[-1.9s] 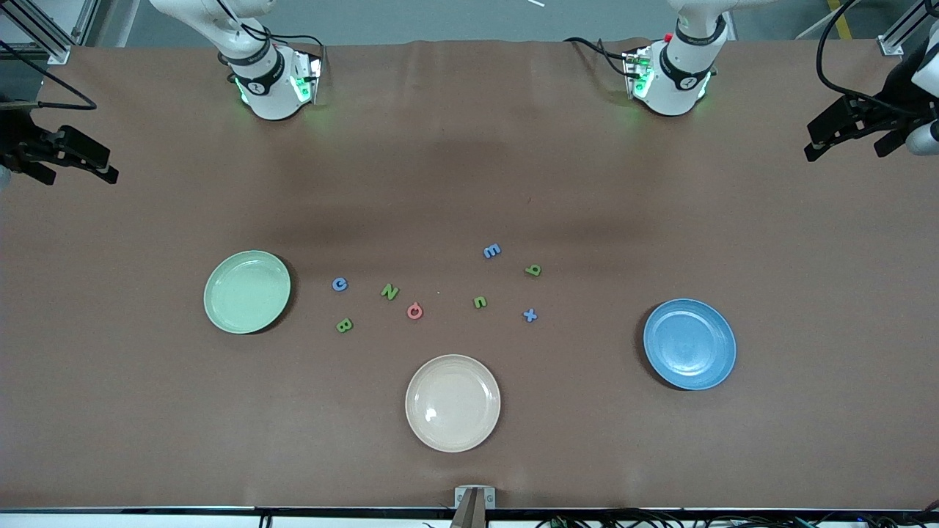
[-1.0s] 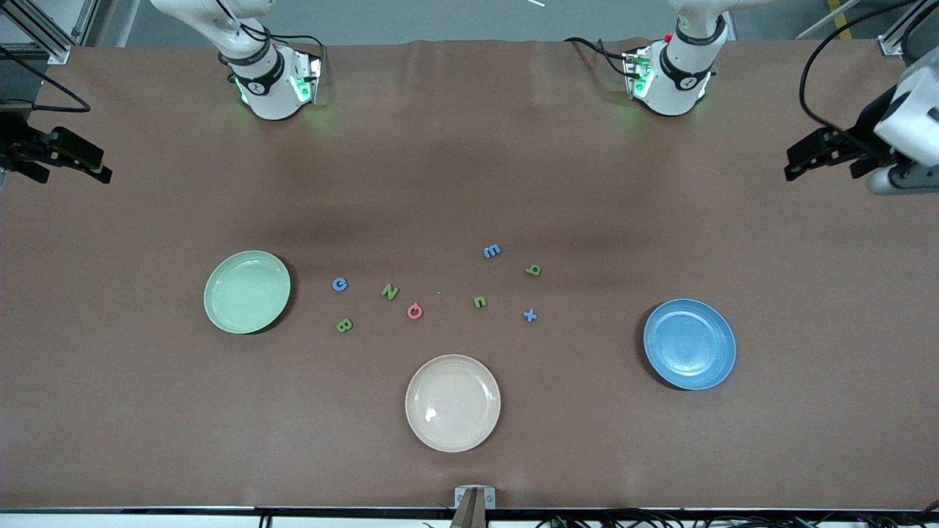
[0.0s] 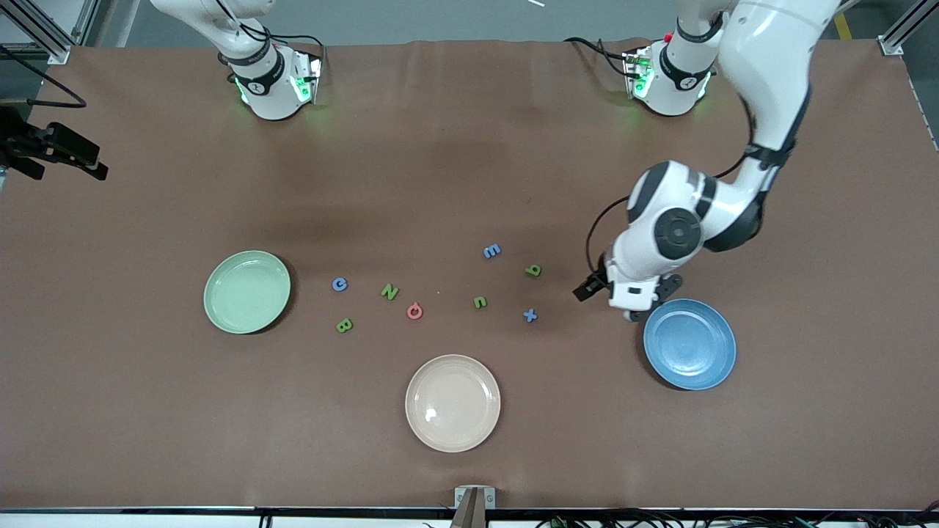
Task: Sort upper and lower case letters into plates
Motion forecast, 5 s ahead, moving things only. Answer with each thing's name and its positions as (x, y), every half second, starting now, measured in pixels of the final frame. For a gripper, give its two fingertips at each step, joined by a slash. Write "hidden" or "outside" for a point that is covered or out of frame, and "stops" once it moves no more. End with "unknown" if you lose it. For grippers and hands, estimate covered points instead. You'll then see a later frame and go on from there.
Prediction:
green letter p: (533, 270) (533, 270) hidden hidden hidden hidden hidden hidden hidden (704, 331) (704, 331)
robot's left gripper: (580, 291)/(609, 266) (537, 288)/(553, 262) (524, 278)/(535, 256) (528, 279)/(537, 259) (528, 277)/(532, 267) (575, 316)/(579, 305) (644, 322)/(652, 313) (696, 329)/(703, 320) (668, 339)/(692, 314) (555, 318)/(584, 294) (523, 323)/(546, 307)
robot's right gripper: (46, 175)/(104, 175) (72, 212)/(125, 212) (144, 272)/(191, 277) (255, 308)/(293, 325) (310, 320)/(340, 339) (331, 321)/(354, 336) (339, 322)/(351, 330) (335, 319)/(343, 325) (261, 302)/(272, 307) (230, 282)/(241, 286) (253, 275)/(263, 277)

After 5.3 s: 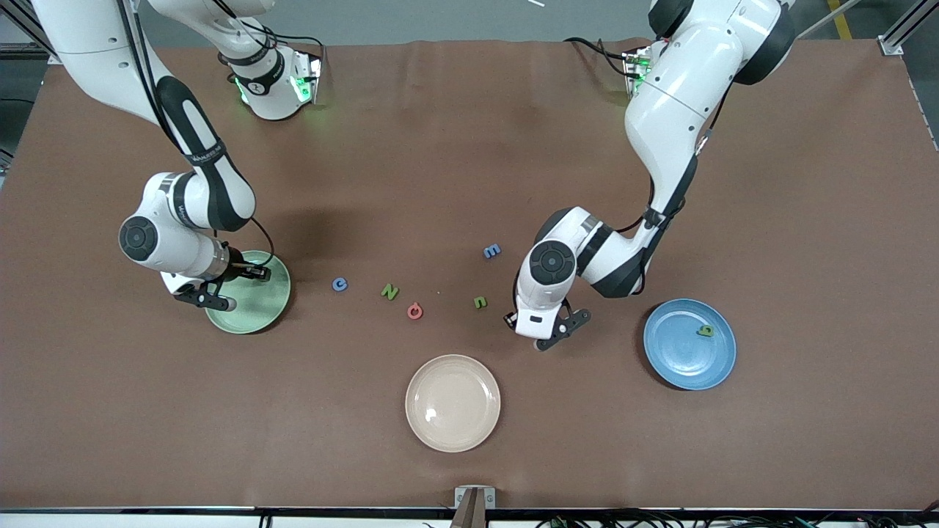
robot's left gripper: (520, 322)/(540, 308) (526, 321)/(534, 315) (622, 364)/(629, 355) (667, 358)/(679, 344) (617, 353)/(645, 326) (516, 319)/(548, 297) (477, 312)/(509, 294) (474, 309)/(497, 296) (471, 303)/(490, 294) (485, 308)/(494, 303) (588, 343)/(598, 336)
robot's right gripper: (254, 273)/(268, 276) (244, 278)/(278, 287) (305, 280)/(338, 295) (325, 279)/(354, 293) (331, 280)/(348, 289) (328, 280)/(339, 286) (241, 286)/(255, 289) (218, 285)/(231, 287) (226, 284)/(239, 287) (226, 283)/(243, 286) (233, 285)/(268, 296)

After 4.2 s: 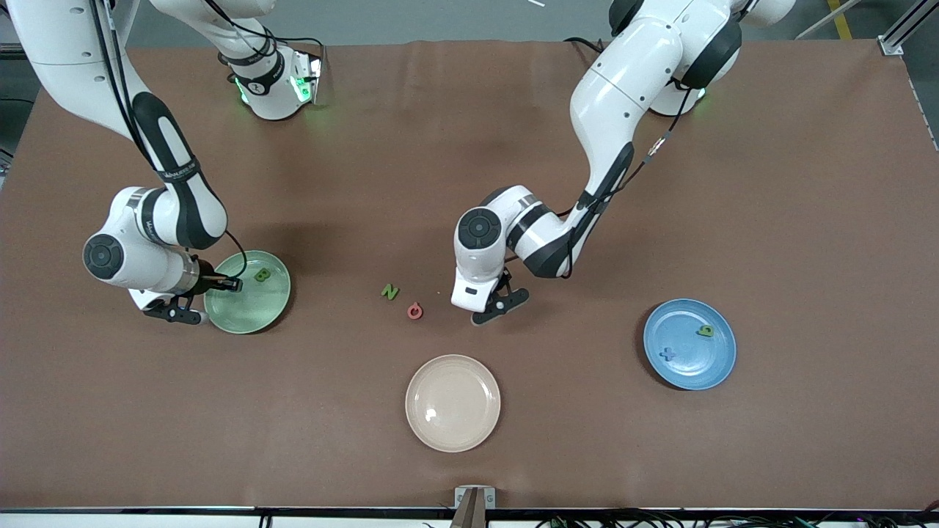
robot's left gripper: (476, 302)/(486, 296) (511, 323)/(520, 316) (638, 349)/(648, 342) (679, 341)/(688, 334) (666, 345)/(690, 326) (578, 316)/(603, 289) (514, 291)/(541, 270) (483, 268)/(510, 252) (481, 254)/(505, 240) (488, 254)/(501, 245) (515, 283)/(528, 273)
robot's right gripper: (227, 284)/(240, 286) (221, 283)/(247, 288) (273, 283)/(307, 296) (348, 280)/(380, 296) (379, 280)/(405, 296) (383, 286)/(401, 296) (385, 289)/(396, 295) (334, 300)/(346, 306) (264, 302)/(276, 305) (262, 292)/(274, 295) (259, 287)/(277, 292)

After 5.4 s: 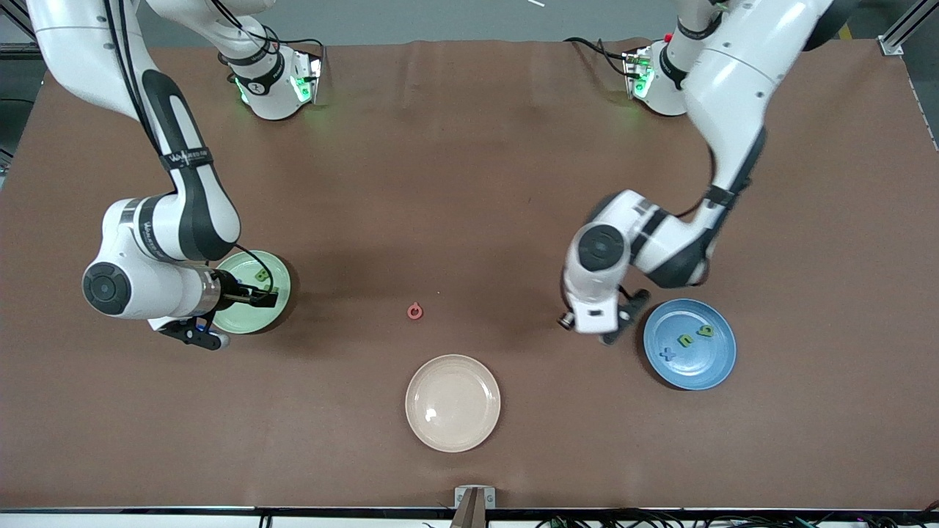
robot's left gripper: (577, 320)/(588, 307) (668, 337)/(678, 323) (675, 329)/(694, 305) (701, 317)/(737, 287) (776, 315)/(827, 297) (831, 266)/(897, 261) (839, 227)/(908, 220) (802, 204)/(868, 200) (790, 185)/(854, 182) (782, 185)/(844, 181) (780, 181)/(842, 176)
robot's right gripper: (240, 285)/(276, 297) (336, 300)/(369, 316) (376, 297)/(407, 315) (395, 295)/(426, 313) (399, 301)/(429, 318) (407, 307)/(425, 317) (403, 308)/(416, 315) (314, 318)/(328, 323) (264, 312)/(279, 315) (237, 308)/(252, 310) (238, 304)/(252, 305)

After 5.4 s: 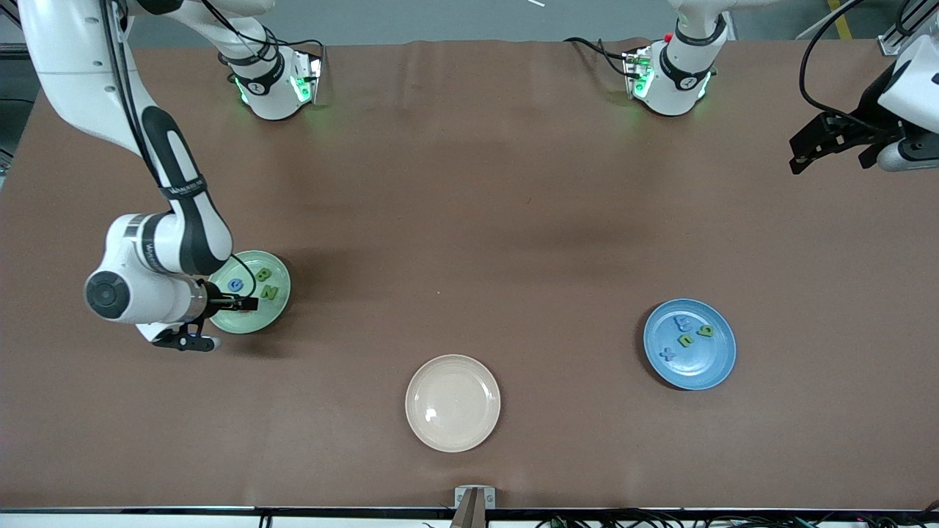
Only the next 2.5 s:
robot's right gripper: (218, 300)/(254, 303) (160, 289)/(205, 290) (89, 278)/(139, 280) (92, 278)/(144, 278) (93, 259)/(146, 258) (79, 226)/(135, 225)

